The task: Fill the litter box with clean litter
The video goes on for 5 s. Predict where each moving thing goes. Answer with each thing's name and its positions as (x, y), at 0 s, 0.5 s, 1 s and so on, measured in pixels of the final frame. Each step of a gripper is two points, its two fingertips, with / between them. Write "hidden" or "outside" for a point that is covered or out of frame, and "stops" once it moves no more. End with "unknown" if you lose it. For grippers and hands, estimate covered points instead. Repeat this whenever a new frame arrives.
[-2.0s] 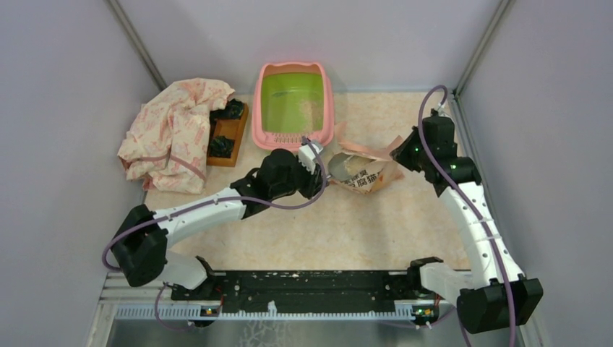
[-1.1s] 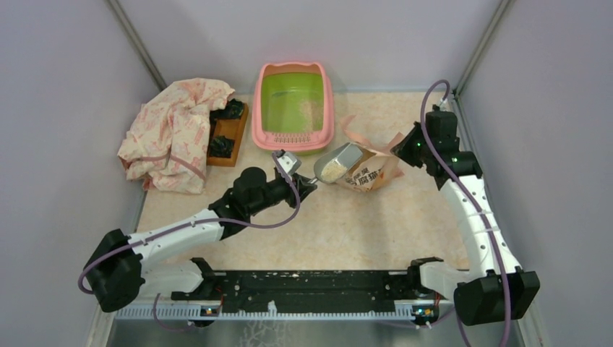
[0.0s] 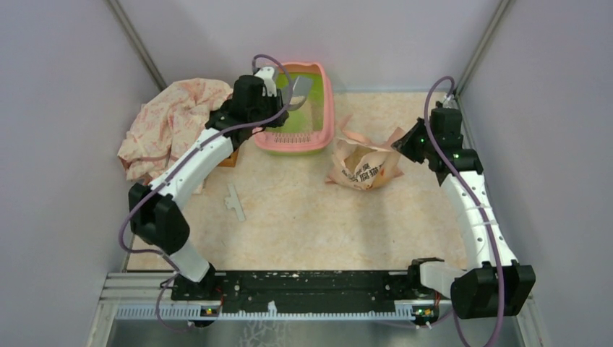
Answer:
metal scoop: (296, 97) (300, 104) (294, 106) (297, 97) (295, 85) (294, 91) (294, 95) (295, 92) (301, 90) (311, 110) (321, 143)
robot's left gripper: (284, 114)/(289, 115) (292, 117)/(296, 117) (289, 117)/(291, 115) (290, 114)/(292, 111) (291, 102)/(290, 99) (290, 112)/(288, 108) (294, 111)/(291, 107) (296, 106)/(294, 103) (295, 105)/(295, 102) (300, 134)/(305, 134) (301, 162)/(306, 165)

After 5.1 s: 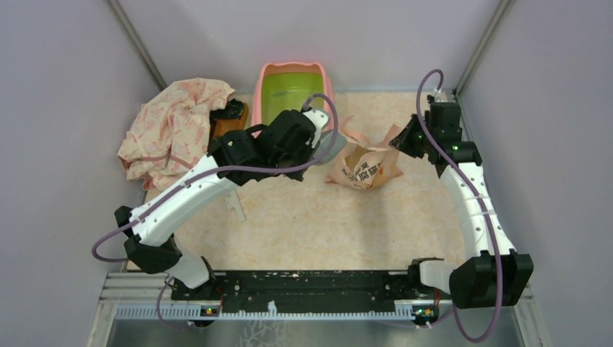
peach litter bag: (366, 161) (367, 167) (368, 173) (370, 175) (371, 173) (372, 174) (374, 177) stops
robot's left gripper: (302, 163)/(307, 167) (312, 183)/(317, 187) (312, 186)/(317, 190) (323, 192)/(327, 197) (311, 201)/(315, 207) (323, 203)/(327, 209) (324, 201)/(328, 206) (331, 205)/(335, 210) (327, 201)/(331, 206) (321, 191)/(325, 196) (329, 189)/(333, 194)
robot's right gripper: (392, 143)/(392, 143) (393, 154)/(393, 154) (394, 170)/(394, 170) (396, 177)/(396, 177) (399, 171)/(399, 171) (400, 173)/(400, 173) (402, 183)/(402, 183) stops

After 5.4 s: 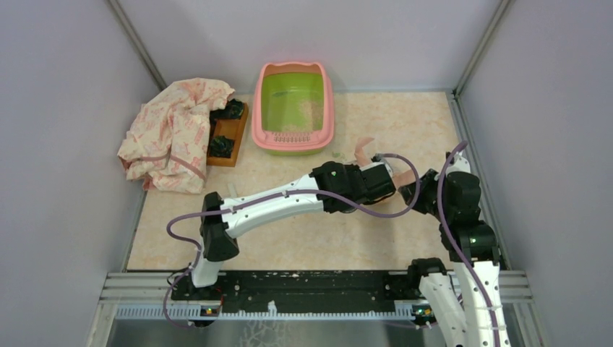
robot's left gripper: (334, 187)/(338, 192) (341, 183)/(345, 187) (343, 181)/(347, 185) (335, 180)/(339, 185) (336, 171)/(340, 175) (338, 198)/(342, 203) (336, 214)/(340, 218) (346, 205)/(350, 209) (343, 207)/(346, 211) (349, 198)/(353, 203) (354, 199)/(357, 203)
robot's right gripper: (402, 187)/(402, 188) (403, 187)/(404, 187) (405, 185)/(405, 185) (405, 169)/(405, 169) (395, 147)/(396, 147) (401, 183)/(401, 183) (406, 196)/(406, 196) (409, 197)/(409, 197) (410, 198)/(411, 199) (416, 196)/(417, 196) (419, 195)/(420, 196)

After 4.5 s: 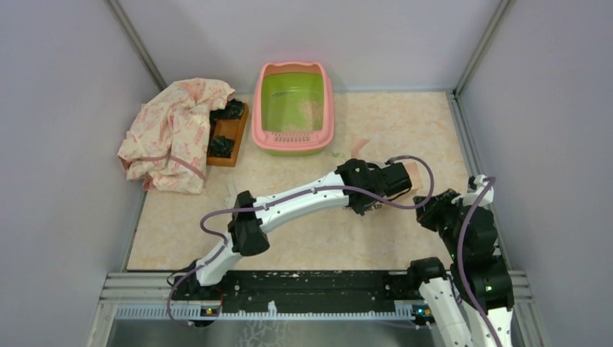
robot's left gripper: (350, 198)/(353, 202) (354, 199)/(357, 204) (342, 191)/(345, 195) (335, 194)/(339, 198) (330, 201)/(334, 205) (329, 206)/(333, 209) (324, 211)/(329, 215) (316, 214)/(321, 217) (322, 207)/(326, 211) (324, 206)/(329, 209) (327, 202)/(332, 206)
robot's right gripper: (416, 196)/(417, 196) (417, 194)/(422, 196) (398, 180)/(419, 193) (395, 179)/(412, 189) (402, 187)/(405, 189) (393, 192)/(412, 202) (404, 183)/(423, 199) (418, 161)/(438, 181) (412, 162)/(426, 176) (401, 166)/(412, 176) (398, 165)/(411, 176)

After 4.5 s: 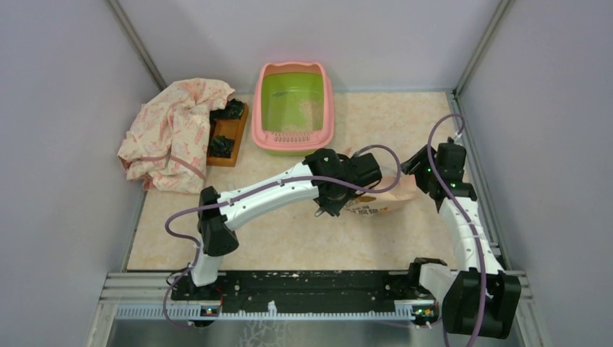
metal scoop: (345, 194) (345, 187) (345, 181) (345, 166) (343, 161) (334, 175) (313, 240) (307, 257) stops
peach litter bag: (380, 189) (380, 186) (380, 182) (378, 168) (377, 165) (376, 171) (374, 195) (374, 201) stops
robot's left gripper: (324, 206)/(328, 210) (328, 201)/(332, 204) (331, 183)/(336, 186) (334, 164)/(339, 167) (330, 166)/(335, 169) (324, 170)/(330, 174) (327, 172)/(327, 173) (314, 188)/(314, 188) (307, 178)/(310, 179) (346, 188)/(353, 198) (369, 210)/(374, 226)
robot's right gripper: (401, 166)/(412, 176) (399, 164)/(412, 175) (416, 139)/(434, 153) (406, 139)/(428, 153) (401, 138)/(424, 153) (400, 138)/(423, 153) (398, 144)/(420, 158) (384, 153)/(404, 166) (377, 163)/(398, 169) (386, 169)/(408, 177) (412, 156)/(439, 173)

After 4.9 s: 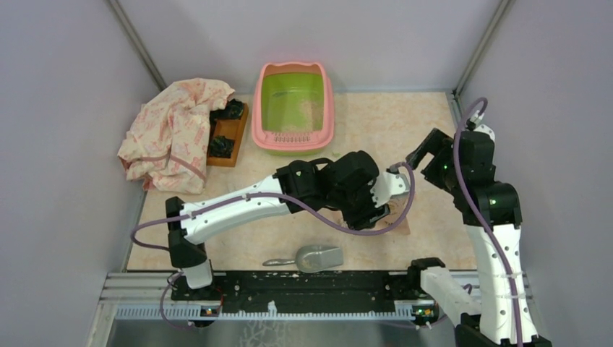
peach litter bag: (374, 201) (373, 201) (373, 201) (373, 190) (374, 177) (369, 167) (357, 157) (346, 147) (333, 148) (327, 151) (344, 156)
robot's left gripper: (369, 210)/(373, 226) (380, 209)/(383, 227) (383, 220)/(385, 236) (384, 226)/(384, 226) (376, 173)/(376, 173) (366, 143)/(366, 143) (351, 132)/(351, 132) (340, 119)/(340, 119) (329, 113)/(329, 113) (313, 113)/(313, 113) (314, 106)/(320, 107)
robot's right gripper: (409, 156)/(436, 173) (426, 156)/(451, 176) (423, 153)/(447, 173) (422, 150)/(447, 169) (431, 133)/(457, 153) (428, 134)/(454, 153) (404, 157)/(426, 173) (385, 190)/(395, 198) (359, 195)/(372, 200) (359, 193)/(374, 197) (335, 210)/(355, 207)

